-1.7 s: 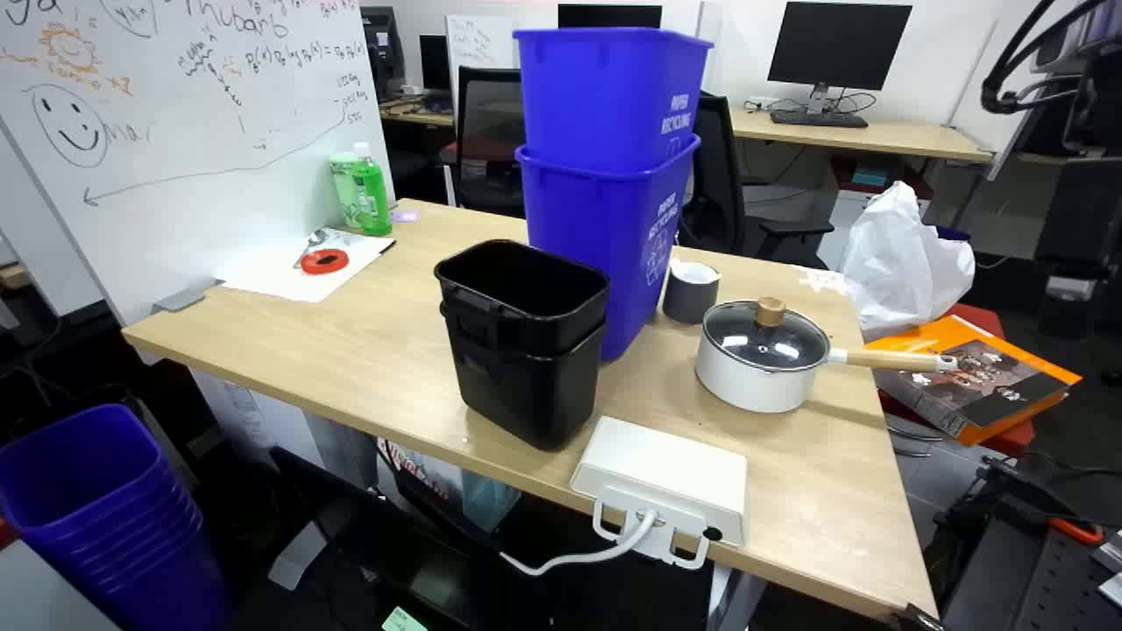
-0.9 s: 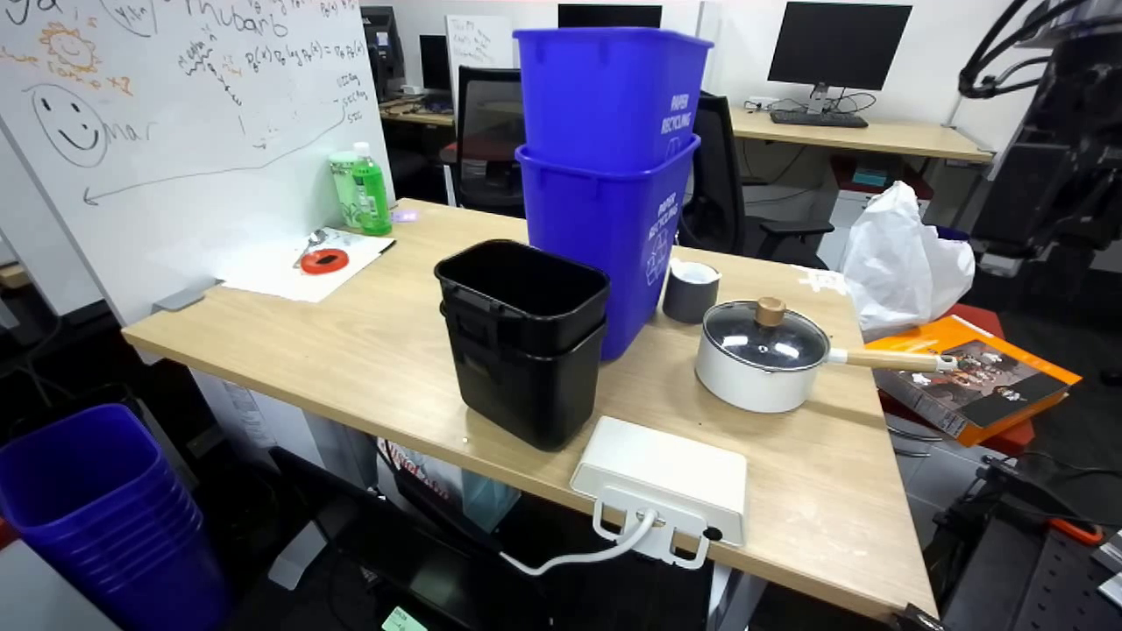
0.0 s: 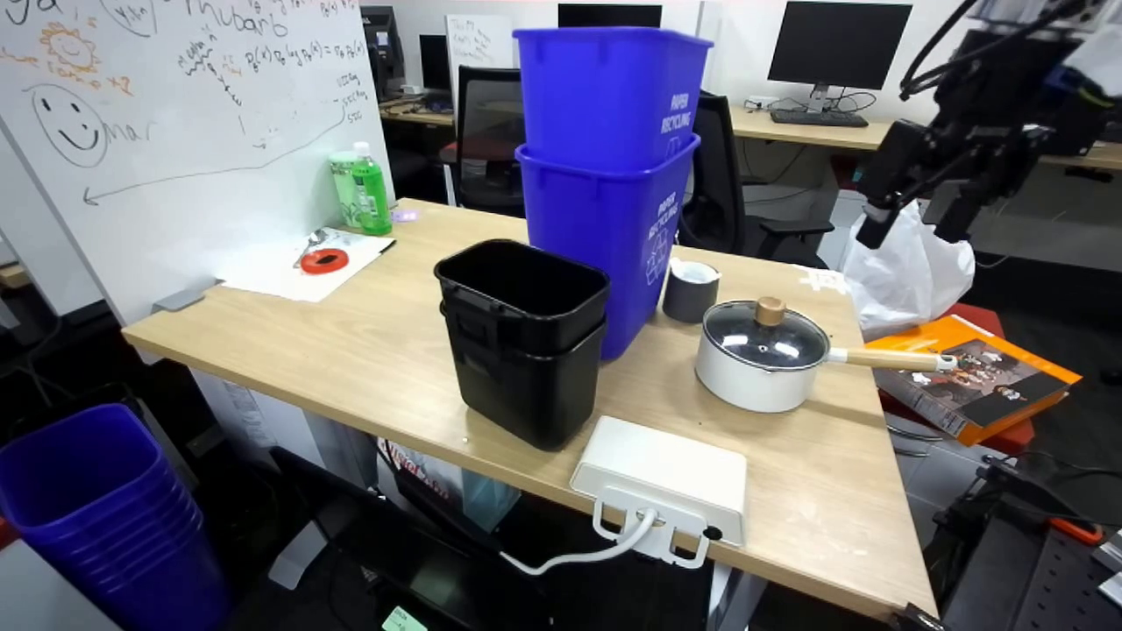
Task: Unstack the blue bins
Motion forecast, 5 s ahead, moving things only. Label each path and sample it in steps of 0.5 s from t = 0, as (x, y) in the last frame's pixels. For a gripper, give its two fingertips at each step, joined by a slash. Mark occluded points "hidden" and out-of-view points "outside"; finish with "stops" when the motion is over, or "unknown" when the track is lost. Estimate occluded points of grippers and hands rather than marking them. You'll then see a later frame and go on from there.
black robot gripper: (864, 244)/(945, 237) (808, 201)/(886, 201) (791, 180)/(868, 183) (737, 126)/(807, 148) (683, 38)/(748, 65) outside outside (660, 56)/(721, 91) (671, 65)/(714, 94) (673, 66)/(701, 87) (666, 64)/(687, 78)

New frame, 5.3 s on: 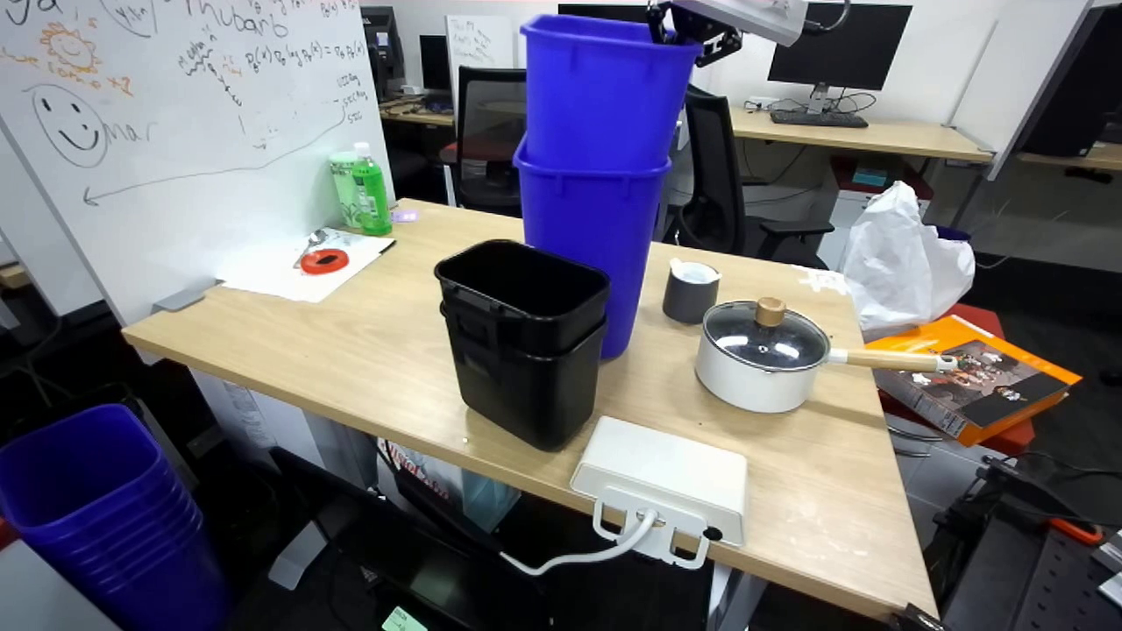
blue paper recycling bin: (601, 131) (588, 105) (577, 84) (559, 63) (540, 47) (533, 33) (532, 22) (535, 12) (565, 4) (609, 4) (681, 4)
blue recycling bin: (591, 244) (579, 232) (570, 226) (558, 220) (550, 216) stops
black robot gripper: (661, 63)/(677, 72) (644, 32)/(651, 37) (638, 12)/(645, 18) outside outside outside outside outside outside outside outside

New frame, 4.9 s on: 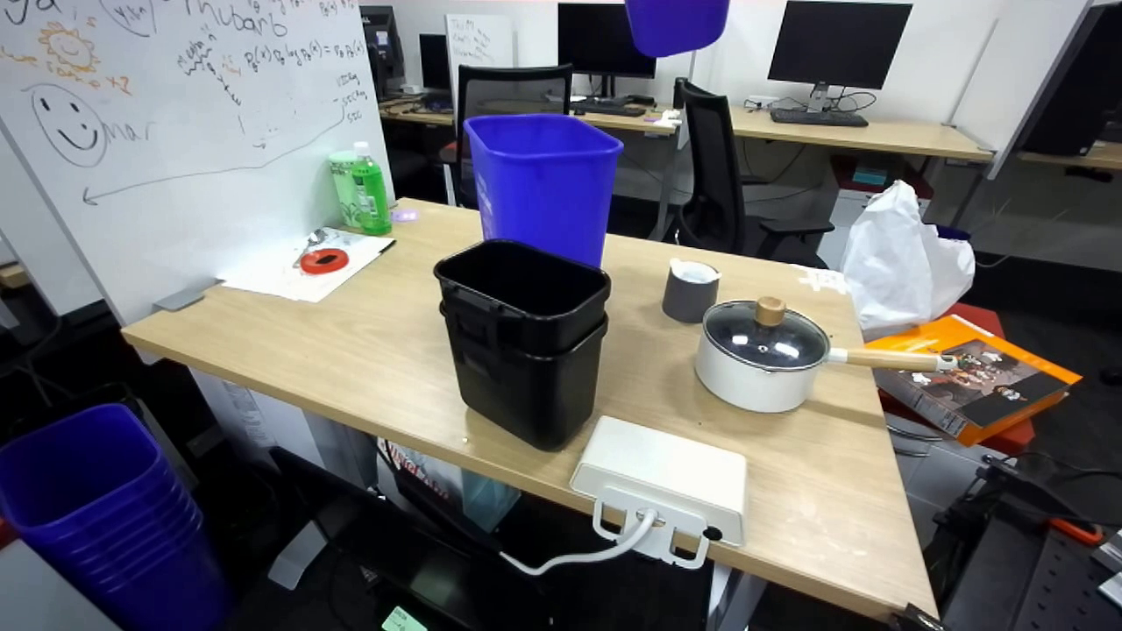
blue paper recycling bin: (677, 4) (693, 4) (745, 4) (730, 4) (730, 4) (751, 4) (769, 5) (820, 10) (871, 14) (909, 19) (932, 36)

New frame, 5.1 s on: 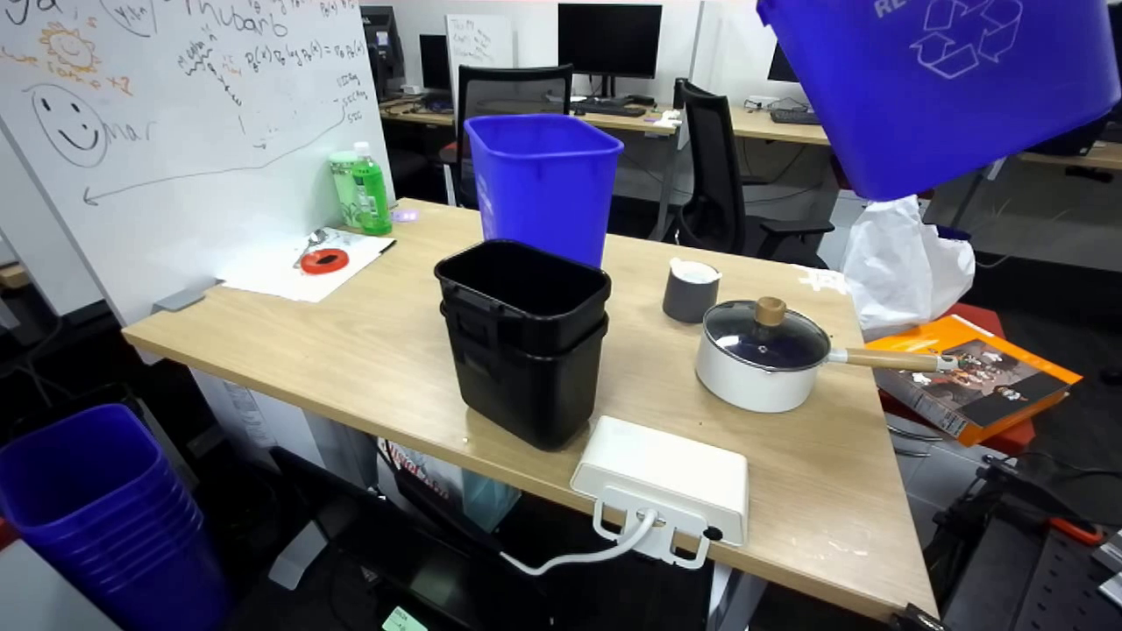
blue paper recycling bin: (940, 42) (922, 81) (908, 97) (905, 111) (891, 144) (892, 178) (909, 213) (878, 242) (852, 243) (842, 245) (841, 245)
black robot gripper: outside outside outside outside outside (913, 106)/(916, 101) (923, 150)/(926, 145) (883, 192)/(887, 186) (856, 204)/(859, 197) (844, 208)/(849, 195) (824, 186)/(841, 161)

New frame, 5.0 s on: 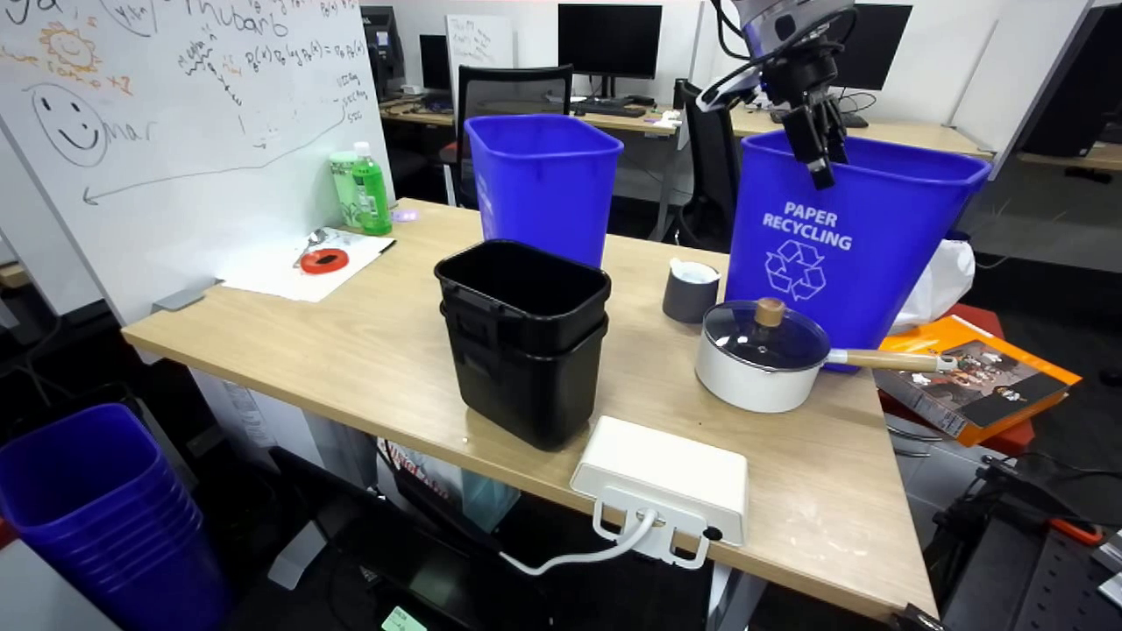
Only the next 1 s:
black robot gripper: (824, 186)/(841, 161) (785, 128)/(800, 110) (750, 109)/(765, 97)

